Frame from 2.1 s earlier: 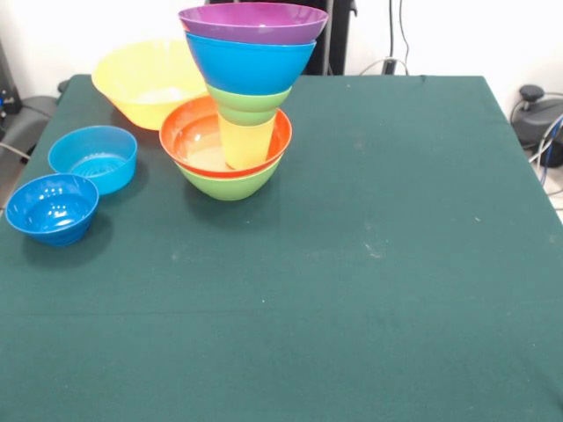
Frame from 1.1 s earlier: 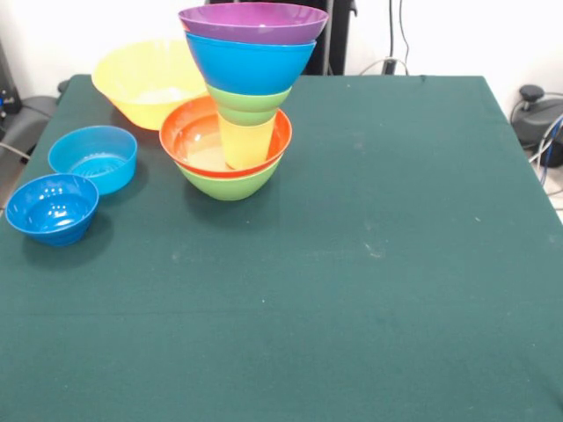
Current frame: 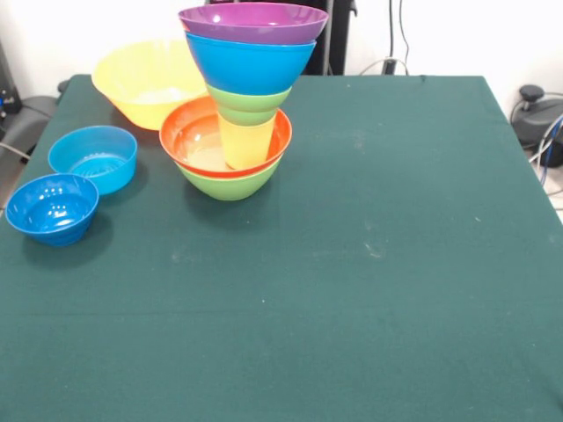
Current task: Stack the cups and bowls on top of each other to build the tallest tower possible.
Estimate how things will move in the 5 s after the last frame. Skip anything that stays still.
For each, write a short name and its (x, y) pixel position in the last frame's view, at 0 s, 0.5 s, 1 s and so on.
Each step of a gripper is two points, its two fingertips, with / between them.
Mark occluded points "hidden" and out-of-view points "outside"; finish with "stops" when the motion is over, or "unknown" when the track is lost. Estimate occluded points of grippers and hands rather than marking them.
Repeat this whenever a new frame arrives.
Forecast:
pink bowl: hidden (255, 0) (273, 0) (275, 1) (266, 0) (252, 0) stops

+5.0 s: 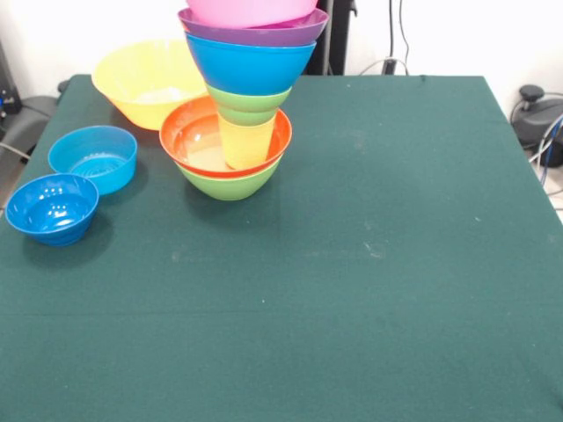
pink bowl: (251, 0) (241, 0) (250, 0) (301, 0) (304, 0) (306, 0) (297, 0) (271, 3) (253, 9) (246, 11) (245, 11)
purple bowl: (253, 32) (253, 32) (252, 27) (286, 20) (289, 21) (291, 22) (285, 24) (267, 30) (253, 35) stops
large blue bowl: (251, 63) (251, 63) (251, 60) (277, 49) (279, 50) (280, 51) (275, 53) (261, 59) (251, 64) stops
small ribbed green bowl: (248, 101) (248, 101) (249, 99) (263, 86) (265, 87) (266, 88) (262, 90) (254, 95) (248, 100) stops
gripper: outside outside outside (332, 8)/outside (339, 12)/outside (341, 12)/outside (336, 17)/(300, 5) (311, 26)/(274, 14) (302, 34)/(265, 22) (308, 39)/(271, 28) (312, 42)/(275, 32)

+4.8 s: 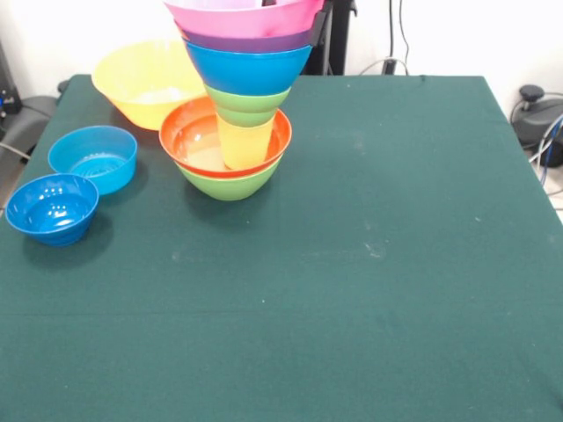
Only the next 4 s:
gripper: (312, 41)/(275, 31) (312, 42)/(275, 32) (313, 31)/(275, 21) (312, 16)/(274, 5) outside outside outside outside outside

